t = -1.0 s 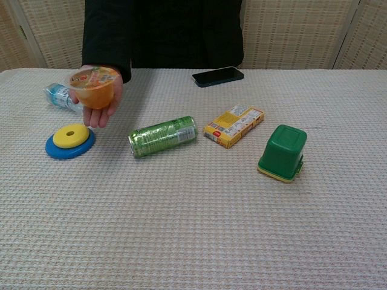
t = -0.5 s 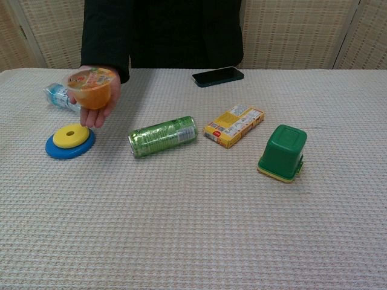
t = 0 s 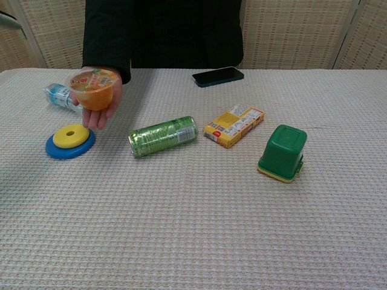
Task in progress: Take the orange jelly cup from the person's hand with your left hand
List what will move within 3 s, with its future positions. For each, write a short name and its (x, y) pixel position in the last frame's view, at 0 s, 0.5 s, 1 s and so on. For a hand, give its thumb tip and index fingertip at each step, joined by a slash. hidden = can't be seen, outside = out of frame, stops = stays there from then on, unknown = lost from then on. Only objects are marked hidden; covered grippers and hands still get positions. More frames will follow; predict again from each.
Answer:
orange jelly cup: (92, 89) (91, 90) (92, 90) (91, 89) (87, 88) (54, 127) (43, 156)
robot hand: (0, 89)/(21, 27) (67, 101)/(106, 37) (81, 107)/(115, 65) (89, 106)/(113, 74) (87, 107)/(109, 72) (52, 149)/(82, 111) (40, 178)/(76, 139)
human hand: (76, 105)/(86, 127) (74, 106)/(85, 128) (75, 105)/(85, 128) (74, 105)/(83, 127) (76, 104)/(86, 123) (81, 104)/(91, 123) (85, 104)/(95, 122)

